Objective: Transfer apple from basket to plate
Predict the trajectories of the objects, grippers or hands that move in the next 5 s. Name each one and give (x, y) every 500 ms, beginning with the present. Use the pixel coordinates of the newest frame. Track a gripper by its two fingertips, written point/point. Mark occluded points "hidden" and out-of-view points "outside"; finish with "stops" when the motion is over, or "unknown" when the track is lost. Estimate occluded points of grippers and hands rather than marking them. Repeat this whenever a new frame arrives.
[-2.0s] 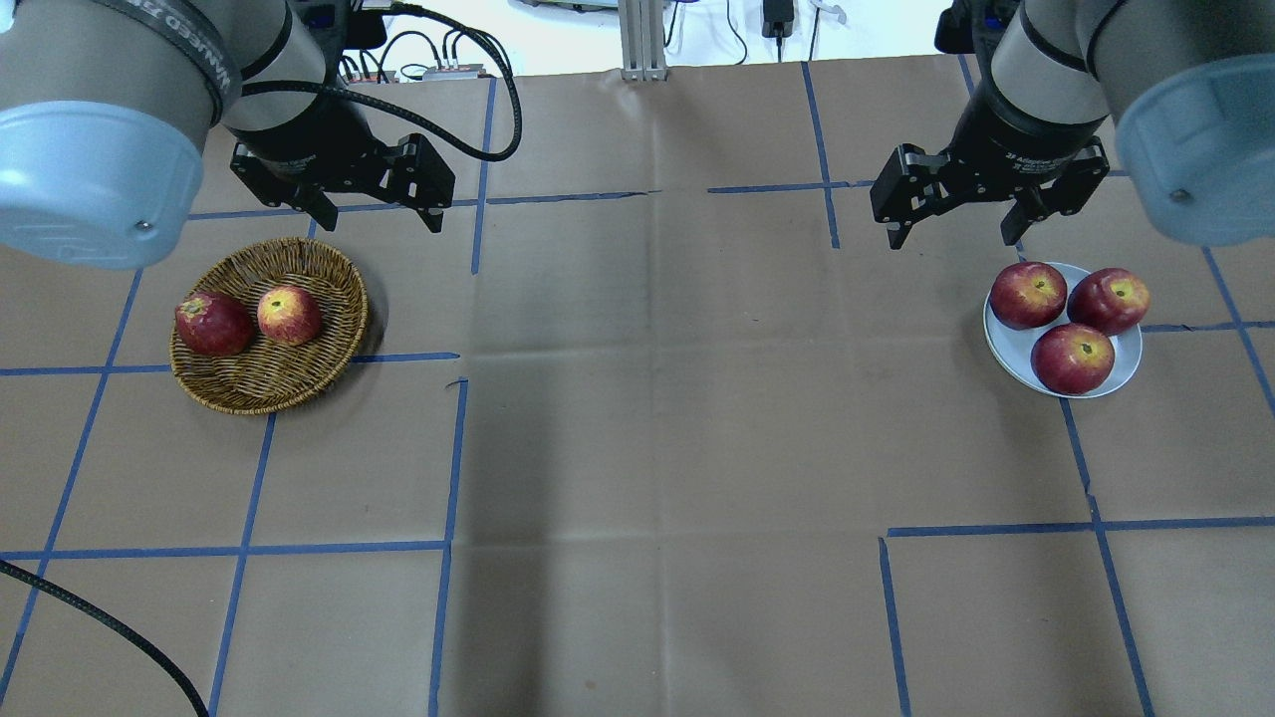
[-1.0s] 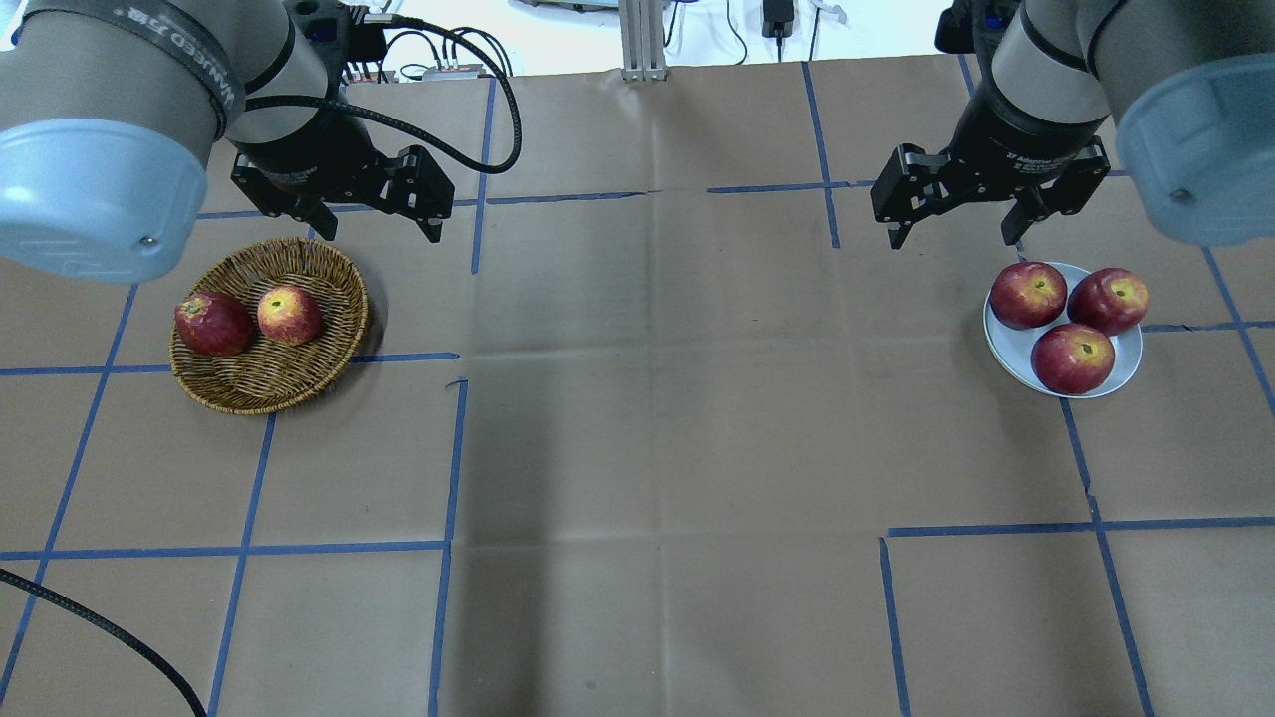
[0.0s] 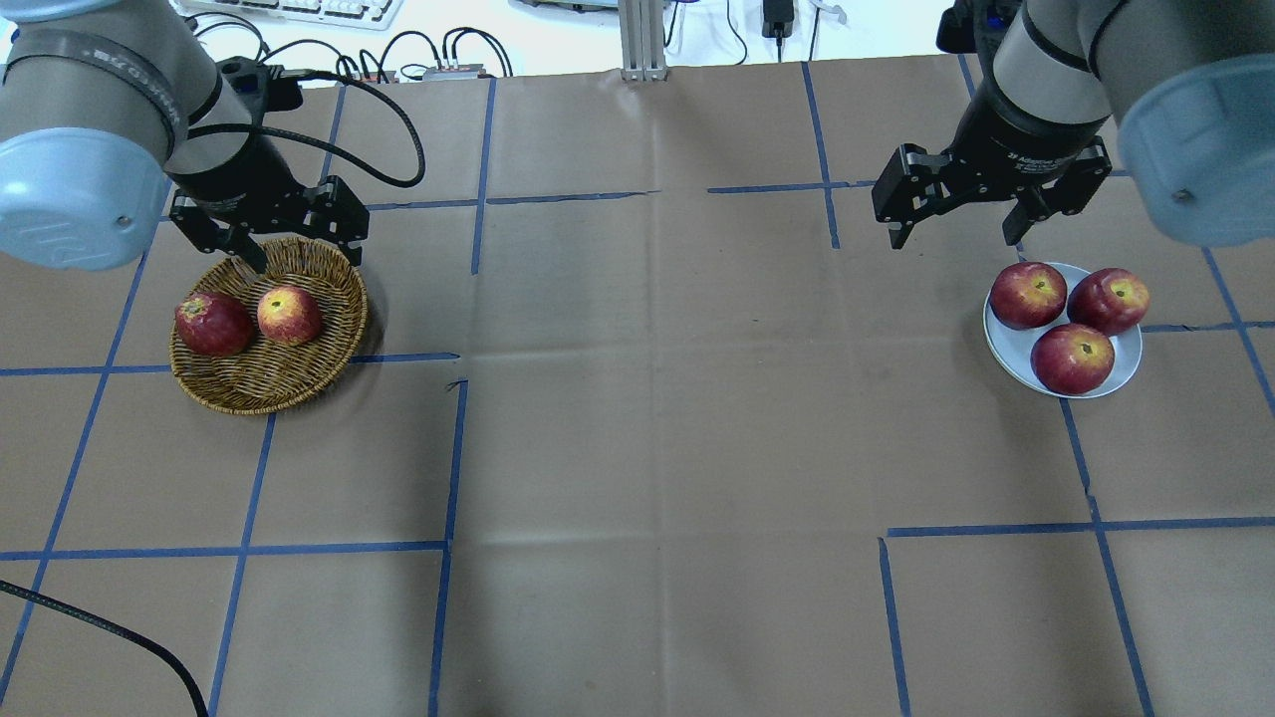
red-yellow apple: (289, 315) (289, 315) (289, 315) (289, 315) (289, 315) (310, 304) (364, 275) (483, 287) (637, 322) (665, 337) (669, 340)
robot's left gripper: (269, 263)/(356, 256) (229, 265)/(307, 257) (238, 267)/(310, 264) (245, 292)/(313, 289) (259, 311)/(319, 308) (271, 308)/(312, 306) (309, 266)/(352, 262) (495, 274)/(539, 266) (620, 317)/(662, 313) (645, 330)/(686, 328) (641, 333)/(689, 331)

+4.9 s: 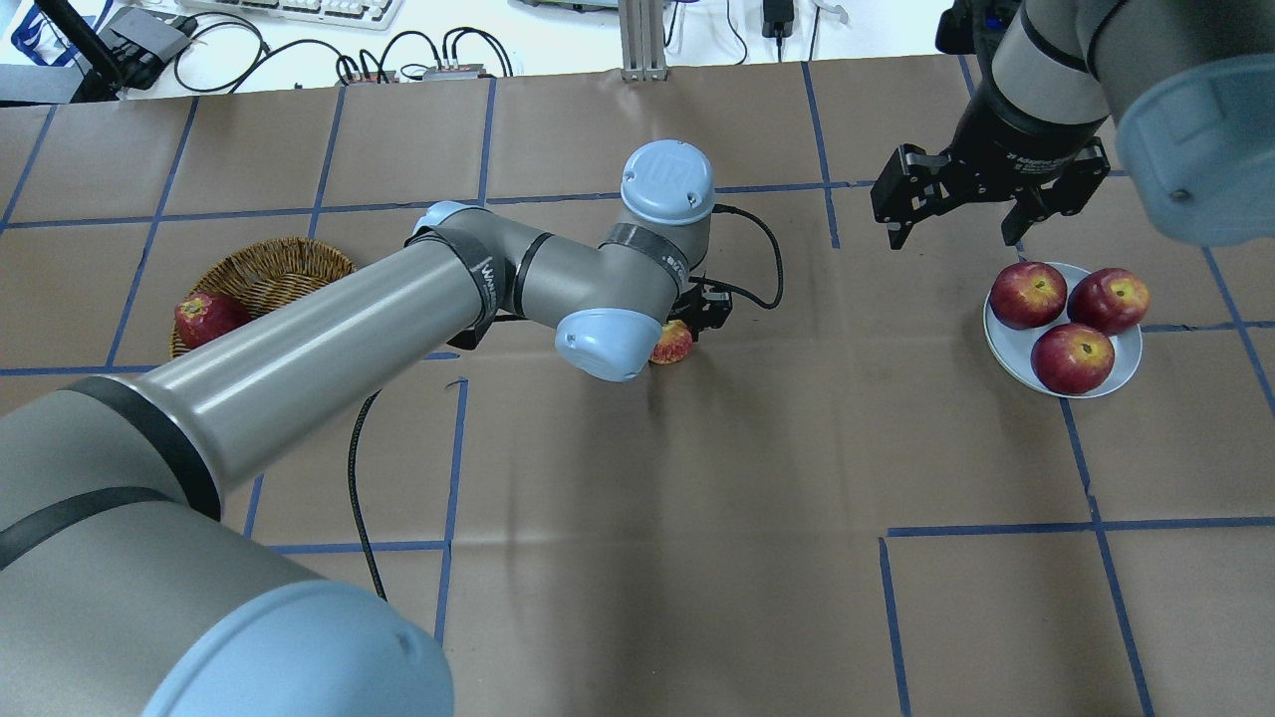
red-yellow apple: (669, 341) (668, 335) (667, 333) (667, 333) (667, 333) (667, 333) (667, 333) (668, 333) (671, 333) (748, 283) (933, 264)
robot's left gripper: (643, 334)/(688, 331) (616, 304)/(688, 302) (490, 266)/(575, 272) (359, 276)/(461, 287) (337, 287)/(442, 301) (339, 307)/(443, 320) (331, 307)/(435, 319) stops
robot's right gripper: (898, 239)/(1002, 236) (898, 239)/(1002, 236) (896, 238)/(1000, 235) (887, 232)/(990, 229) (781, 245)/(876, 245) (662, 285)/(743, 288) (627, 313)/(698, 314) (633, 323)/(701, 321) (655, 325)/(695, 324) (712, 275)/(756, 274) (903, 257)/(951, 253)

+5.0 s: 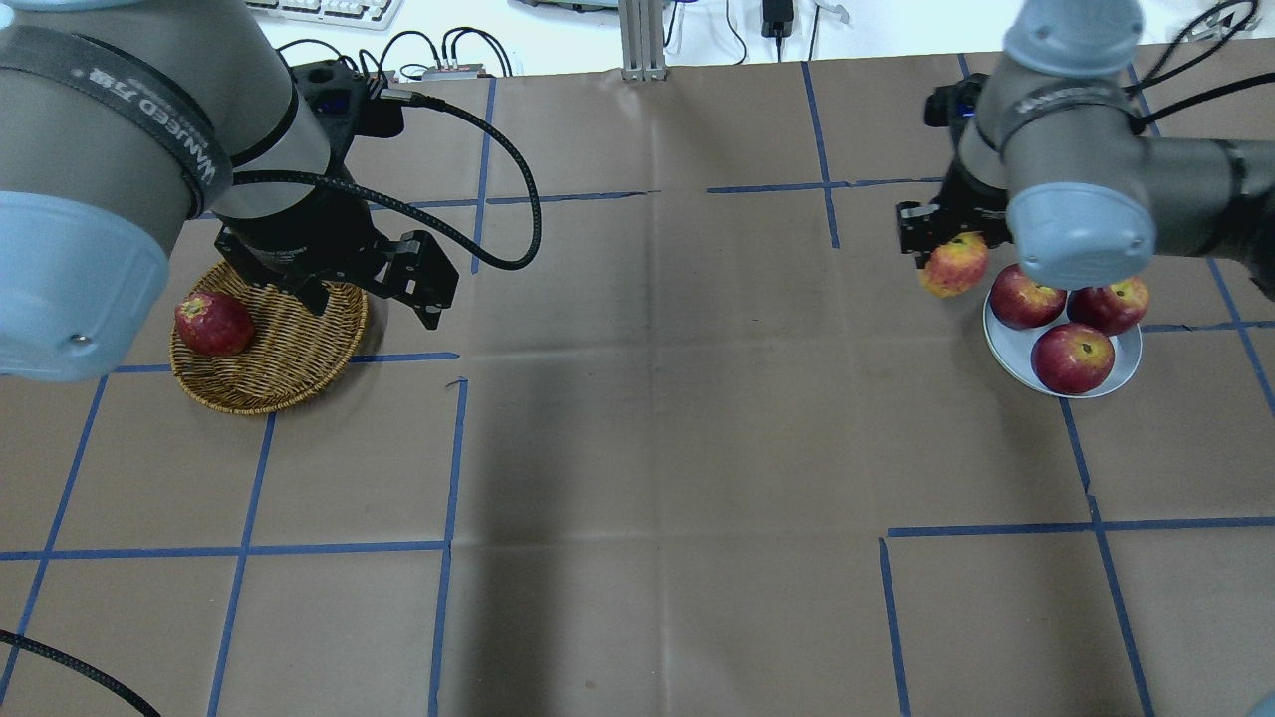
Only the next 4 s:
red-yellow apple: (954, 263) (1089, 281) (1109, 294) (1103, 301) stops
robot's right gripper: (923, 258)/(972, 254) (1058, 274)/(1105, 269) (1078, 287)/(1121, 281) (1073, 292)/(1119, 286) (1073, 271)/(1150, 260) (1042, 224)/(1127, 210) (922, 243)/(1021, 244) (902, 261)/(1006, 260) (901, 261)/(1005, 260)

